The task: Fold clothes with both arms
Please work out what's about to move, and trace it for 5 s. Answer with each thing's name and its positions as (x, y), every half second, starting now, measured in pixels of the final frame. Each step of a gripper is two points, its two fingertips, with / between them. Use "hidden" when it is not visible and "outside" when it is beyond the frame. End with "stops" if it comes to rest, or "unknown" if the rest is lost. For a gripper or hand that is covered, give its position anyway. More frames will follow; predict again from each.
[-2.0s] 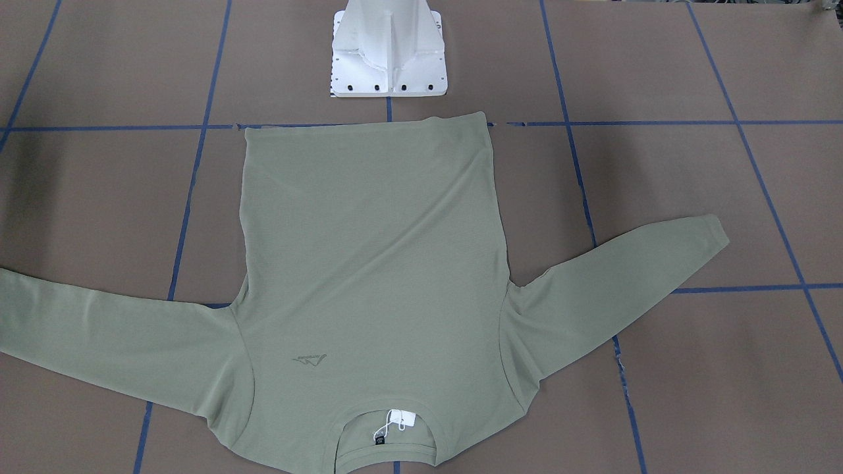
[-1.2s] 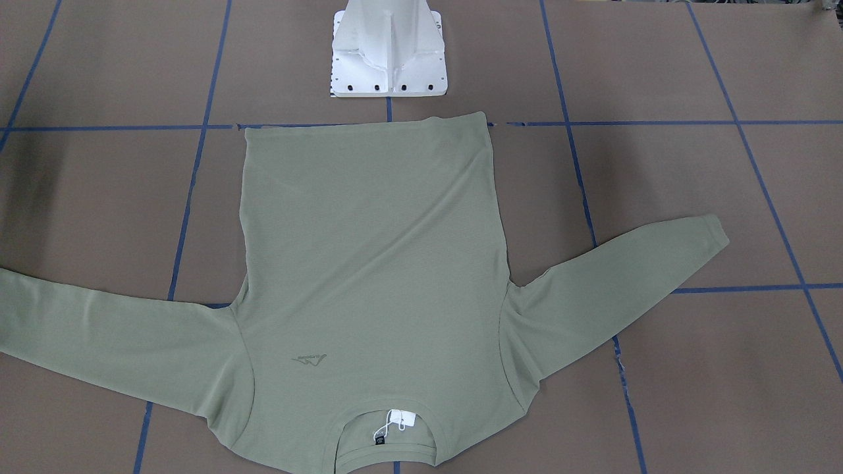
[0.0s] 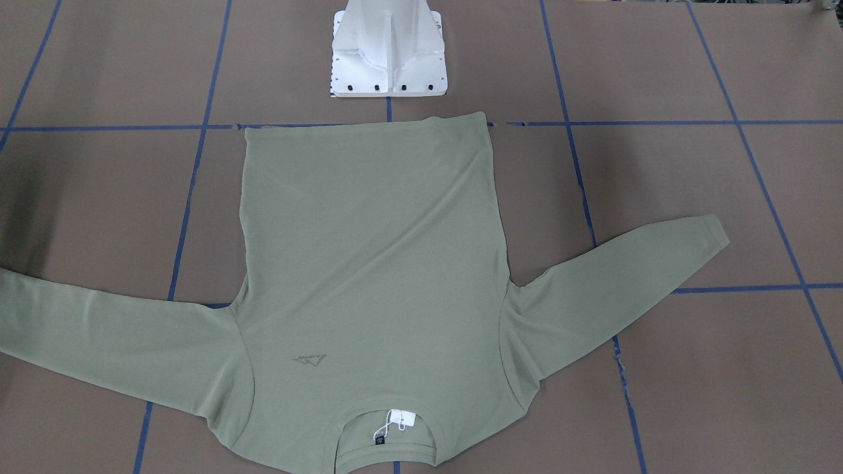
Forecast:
green long-sleeved shirt: (361, 300) (361, 300) (361, 300) (361, 300) (361, 300) (361, 300) (364, 300) (381, 300) (397, 299) (401, 298) (404, 297)
robot's right gripper: outside outside outside outside outside outside outside (120, 304)/(118, 303) (349, 284)/(347, 283) (486, 270)/(484, 270) (501, 273)/(499, 273)

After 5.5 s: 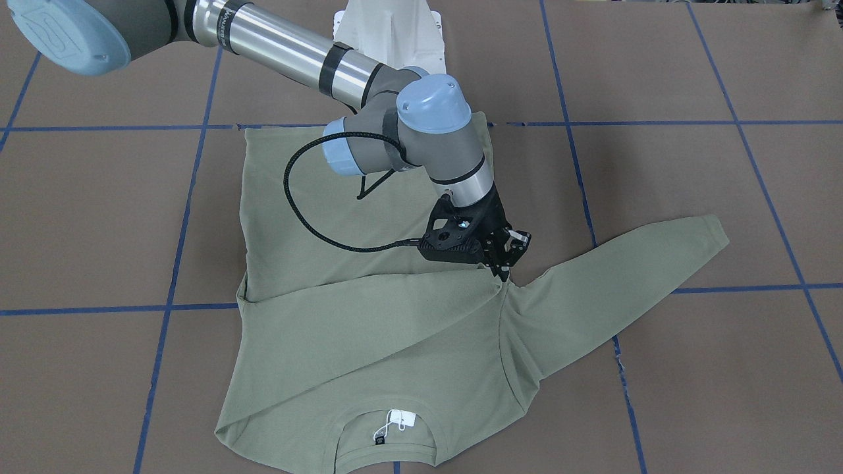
green long-sleeved shirt: (407, 296) (407, 296) (407, 296) (407, 296) (407, 296) (407, 296) (407, 296) (403, 297) (396, 297) (389, 297) (380, 297)
robot's left gripper: outside outside outside/(803, 226) (776, 236)/(743, 234) (741, 233)/(711, 232) (732, 234)/(705, 232) (723, 236)/(705, 235) (711, 235)/(710, 235) (672, 229)/(672, 229) (521, 238)/(521, 238) (313, 279)/(312, 279)
robot's right gripper: (505, 279)/(503, 279) (533, 278)/(508, 276) (533, 283)/(481, 279) (461, 287)/(413, 283) (445, 285)/(398, 282) (387, 283)/(342, 282) (369, 281)/(325, 281) (364, 280)/(320, 280) (318, 285)/(275, 283) (173, 284)/(131, 284) (67, 271)/(24, 275)

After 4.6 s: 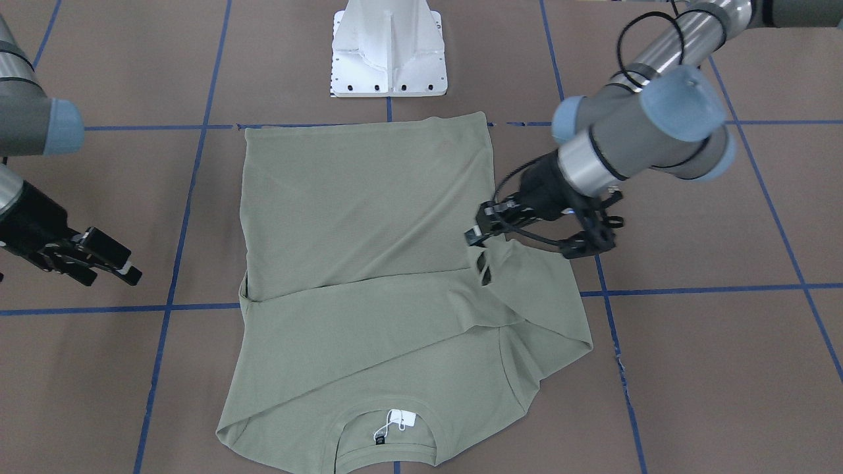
robot's left gripper: (467, 244)/(467, 244) (281, 280)/(281, 281) (252, 285)/(251, 285) (234, 283)/(221, 285) (253, 250)/(213, 253) (347, 202)/(312, 202) (418, 177)/(387, 175) (433, 179)/(402, 179) (438, 181)/(407, 182) stops
robot's right gripper: (138, 281)/(96, 282) (55, 269)/(12, 272) (45, 260)/(2, 263) (45, 255)/(3, 258) (87, 247)/(46, 249) (205, 215)/(169, 210) (264, 156)/(232, 148) (270, 140)/(241, 129) (266, 141)/(239, 130) (264, 137)/(238, 126) (261, 136)/(240, 127)

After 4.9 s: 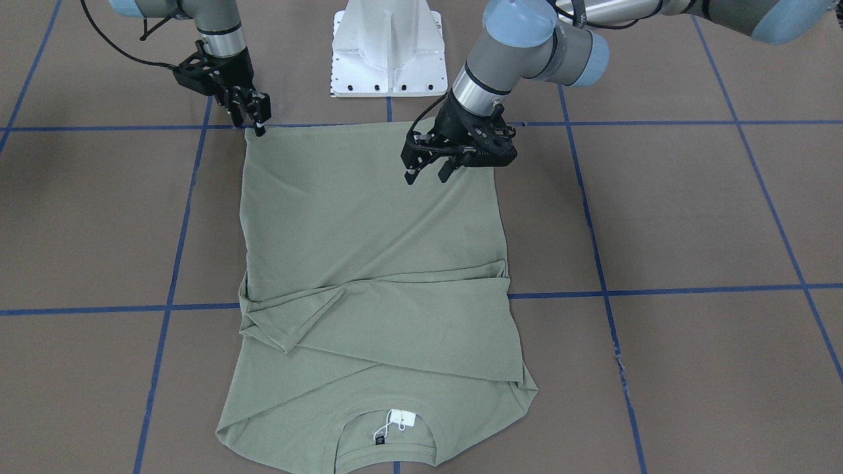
robot's right gripper: (262, 136)/(239, 126) (257, 136)/(239, 128) (248, 130)/(240, 126) (243, 124)/(243, 124) (243, 124)/(243, 124) (249, 126)/(238, 122) stops

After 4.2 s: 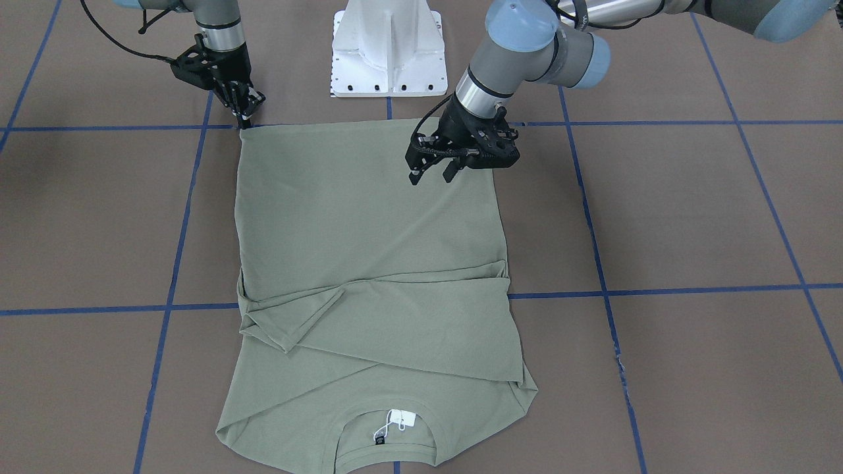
green long-sleeved shirt: (374, 295) (374, 294) (374, 294) (374, 294) (374, 293) (374, 292) (374, 291) (374, 290) (375, 285) (376, 275) (378, 295)
robot's left gripper: (443, 181)/(412, 183) (444, 181)/(413, 183) (444, 180)/(413, 183) (460, 162)/(431, 166) (478, 130)/(451, 135) (482, 117)/(456, 124) (484, 116)/(460, 122) (472, 118)/(469, 119) (487, 93)/(485, 93) (470, 75)/(469, 75) (476, 140)/(474, 140)
robot's right gripper: (246, 128)/(246, 128) (247, 129)/(247, 129) (245, 129)/(245, 129) (254, 108)/(254, 108) (255, 96)/(255, 96) (255, 96)/(255, 96) (254, 98)/(254, 98) (253, 98)/(253, 98) (255, 92)/(255, 92) (253, 80)/(253, 80) (262, 114)/(262, 114)

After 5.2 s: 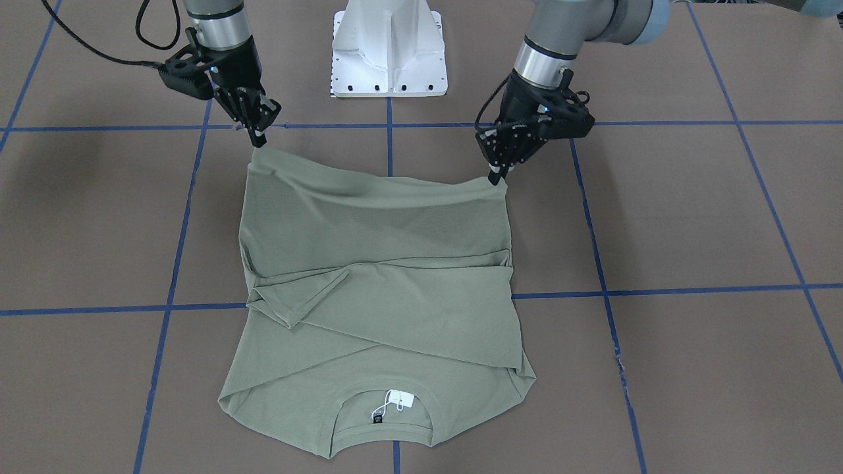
green long-sleeved shirt: (378, 308) (380, 320) (381, 332) stops
robot's left gripper: (496, 187)/(494, 187) (534, 277)/(532, 278) (544, 336)/(542, 337) (541, 361)/(540, 362) (538, 368)/(536, 368) (532, 364)/(530, 365) (531, 362)/(528, 363) (543, 358)/(522, 362) stops
robot's right gripper: (260, 149)/(260, 149) (222, 250)/(222, 250) (213, 340)/(213, 340) (222, 371)/(222, 371) (209, 391)/(209, 391) (211, 393)/(211, 393) (212, 393)/(211, 392) (220, 368)/(202, 358) (228, 283)/(207, 270) (253, 255)/(232, 240) (263, 247)/(242, 234)

